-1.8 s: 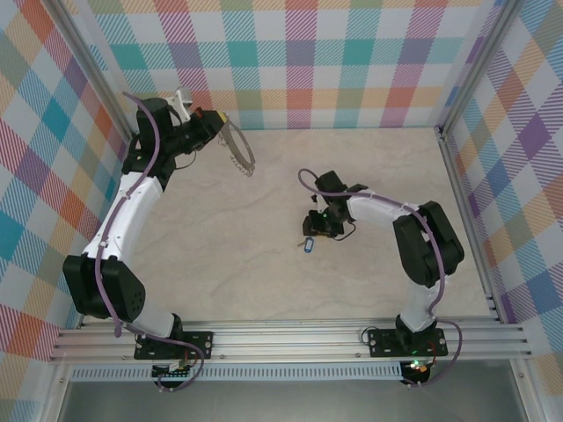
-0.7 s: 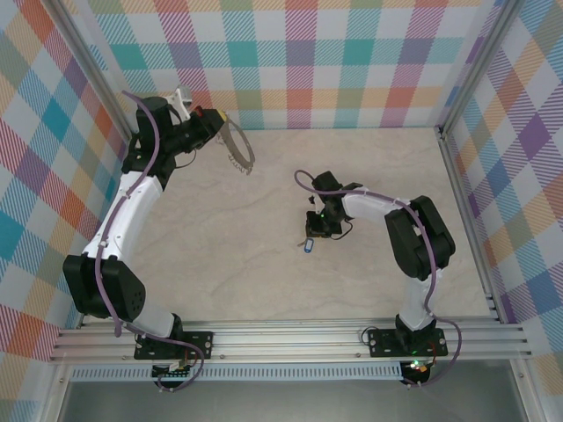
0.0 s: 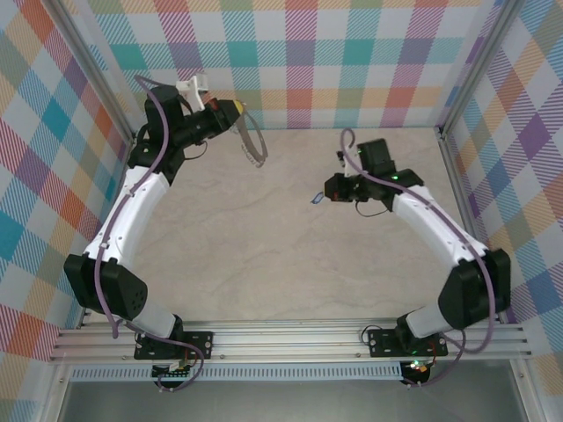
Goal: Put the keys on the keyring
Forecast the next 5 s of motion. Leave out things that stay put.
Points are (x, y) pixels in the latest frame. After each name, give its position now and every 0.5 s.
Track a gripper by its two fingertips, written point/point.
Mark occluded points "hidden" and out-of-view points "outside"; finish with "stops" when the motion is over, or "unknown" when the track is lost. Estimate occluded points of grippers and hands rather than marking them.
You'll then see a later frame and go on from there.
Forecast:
large metal keyring: (252, 138) (277, 141) (293, 151) (303, 151) (312, 150) (321, 149) (321, 149) (322, 150) (321, 150) (315, 148) (311, 145)
key with blue tag: (319, 197) (329, 171) (334, 148) (333, 139) (331, 133) (329, 126) (326, 124) (323, 122) (320, 121) (317, 121) (315, 121)
robot's left gripper: (241, 107)/(241, 107) (270, 107)/(270, 107) (289, 119)/(289, 119) (308, 129)/(308, 129) (306, 118)/(306, 118) (310, 113)/(310, 113) (312, 113)/(312, 113) (313, 112)/(313, 112) (313, 110)/(313, 111) stops
robot's right gripper: (324, 192)/(324, 192) (335, 162)/(335, 162) (340, 138)/(340, 138) (338, 124)/(338, 124) (338, 127)/(338, 127) (337, 115)/(337, 115) (337, 116)/(337, 116) (335, 111)/(335, 111) (323, 109)/(323, 109) stops

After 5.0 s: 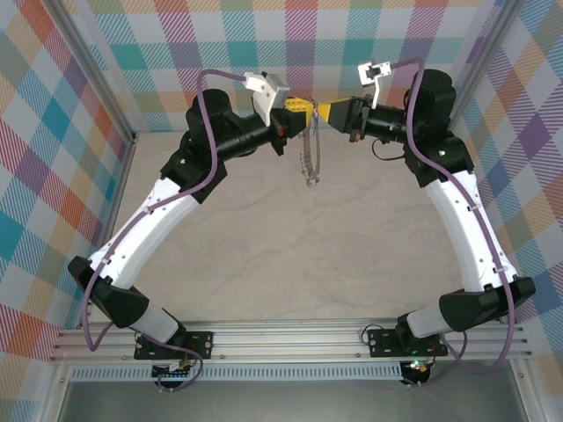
large metal keyring: (311, 145) (312, 143) (322, 148) (319, 146) (308, 132) (309, 124) (314, 122) (315, 119) (317, 115) (320, 115) (319, 126)
key with blue tag: (315, 121) (317, 123) (321, 125) (320, 122) (312, 109) (314, 104) (320, 104) (322, 101) (327, 100) (329, 98) (331, 105)
robot's left gripper: (313, 107)/(313, 107) (313, 110)/(313, 110) (314, 110)/(314, 111) (314, 106)/(314, 106) (306, 93)/(306, 93) (303, 83)/(303, 83) (310, 82)/(310, 82) (313, 81)/(313, 81) (318, 74)/(318, 74) (320, 78)/(320, 78) (320, 90)/(320, 90)
robot's right gripper: (320, 108)/(320, 108) (321, 111)/(321, 111) (325, 114)/(325, 114) (335, 112)/(339, 111) (337, 99)/(341, 99) (342, 83)/(344, 84) (336, 83)/(336, 84) (325, 84)/(325, 85) (324, 86)/(325, 87) (351, 88)/(354, 94) (352, 91)/(353, 97)

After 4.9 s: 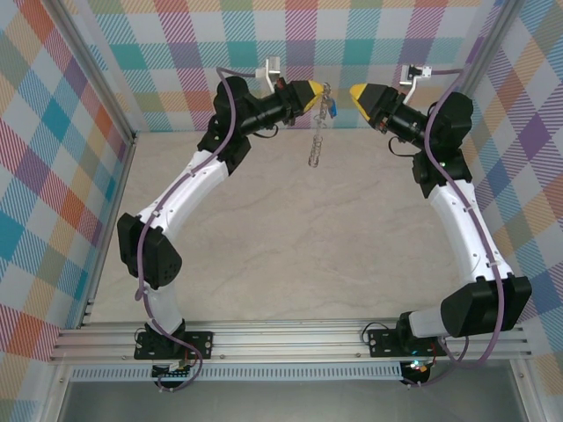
robot's right gripper: (353, 89)/(354, 95) (346, 99)/(347, 105) (333, 107)/(336, 113) (331, 115)/(338, 120) (327, 113)/(335, 114) (324, 115)/(328, 115) (325, 117)/(325, 117) (315, 122)/(315, 122) (333, 115)/(343, 116) (330, 115)/(342, 115) (324, 111)/(331, 111)

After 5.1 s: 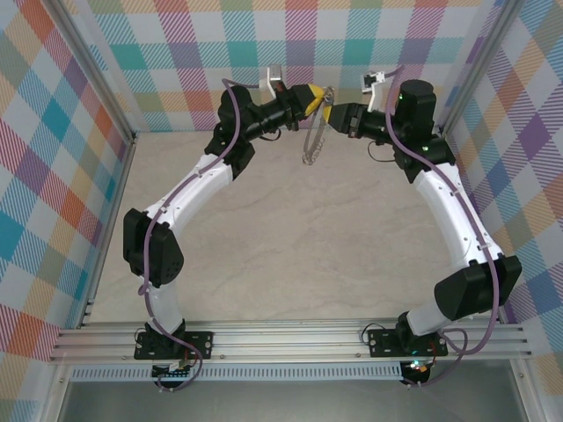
large metal keyring: (318, 127) (314, 125) (311, 125) (312, 126) (314, 126) (317, 132) (316, 133) (316, 134) stops
key with blue tag: (325, 111) (322, 113) (318, 112) (327, 108) (331, 113) (333, 117) (333, 119) (333, 121) stops
robot's left gripper: (321, 91)/(321, 91) (321, 92)/(321, 92) (321, 92)/(321, 92) (321, 92)/(321, 92) (322, 92)/(322, 92) (323, 98)/(323, 97) (323, 98)/(323, 98) (324, 98)/(324, 98) (324, 100)/(324, 100) stops
robot's right gripper: (324, 112)/(329, 112) (326, 113)/(326, 113) (319, 117)/(319, 117) (314, 121)/(320, 121) (345, 100)/(350, 105) (339, 89)/(341, 97) (334, 91)/(335, 97) (332, 96)/(333, 102) stops

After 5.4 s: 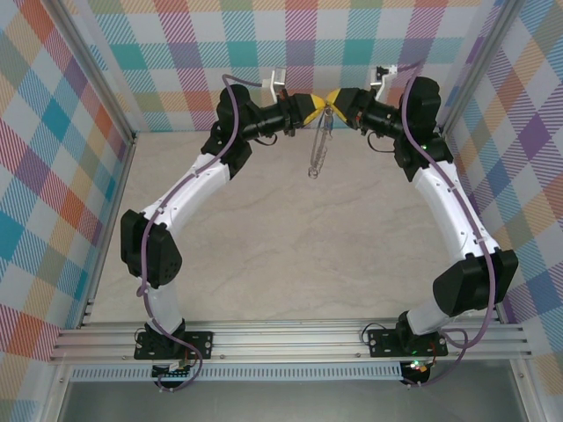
large metal keyring: (320, 141) (320, 141) (316, 143) (314, 146) (315, 152) (312, 154) (319, 142) (326, 139) (329, 147) (332, 156) (332, 154)
key with blue tag: (329, 123) (331, 120) (332, 128) (333, 135) (331, 139) (326, 140) (331, 127) (337, 121) (339, 128) (342, 134) (340, 135)
robot's left gripper: (322, 103)/(322, 103) (322, 102)/(322, 102) (320, 105)/(321, 103) (305, 103)/(310, 93) (266, 119)/(284, 100) (255, 121)/(278, 105) (257, 120)/(278, 98) (267, 113)/(290, 93) (279, 116)/(301, 99) (284, 116)/(306, 105) (298, 115)/(311, 107)
robot's right gripper: (327, 98)/(329, 101) (327, 100)/(327, 101) (327, 104)/(327, 104) (329, 113)/(329, 113) (327, 116)/(327, 116) (323, 120)/(323, 120) (331, 104)/(331, 104) (340, 98)/(340, 98) (347, 105)/(347, 105) (342, 116)/(342, 116) (339, 110)/(339, 110)

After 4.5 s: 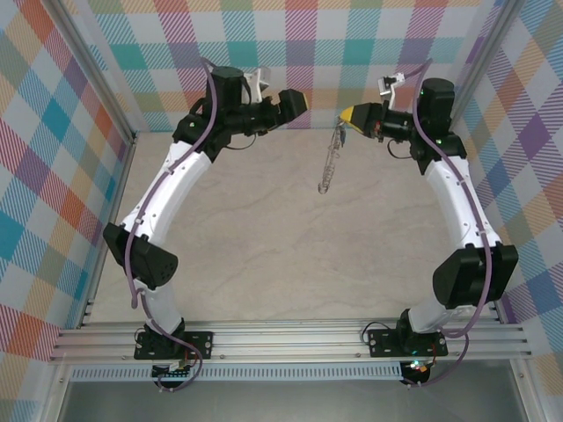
large metal keyring: (332, 156) (332, 154) (327, 149) (317, 152) stops
key with blue tag: (342, 134) (340, 135) (337, 135) (328, 137) (326, 136) stops
robot's left gripper: (284, 117)/(306, 105) (297, 115)/(311, 107) (300, 120)/(314, 112) (303, 125)/(316, 117) (309, 123)/(316, 118) (312, 119)/(316, 115) (314, 118)/(317, 114) (315, 117)/(317, 115) (317, 118)/(319, 115) stops
robot's right gripper: (342, 116)/(342, 116) (339, 110)/(339, 110) (334, 117)/(334, 117) (326, 120)/(326, 120) (322, 120)/(322, 120) (322, 119)/(322, 119) stops

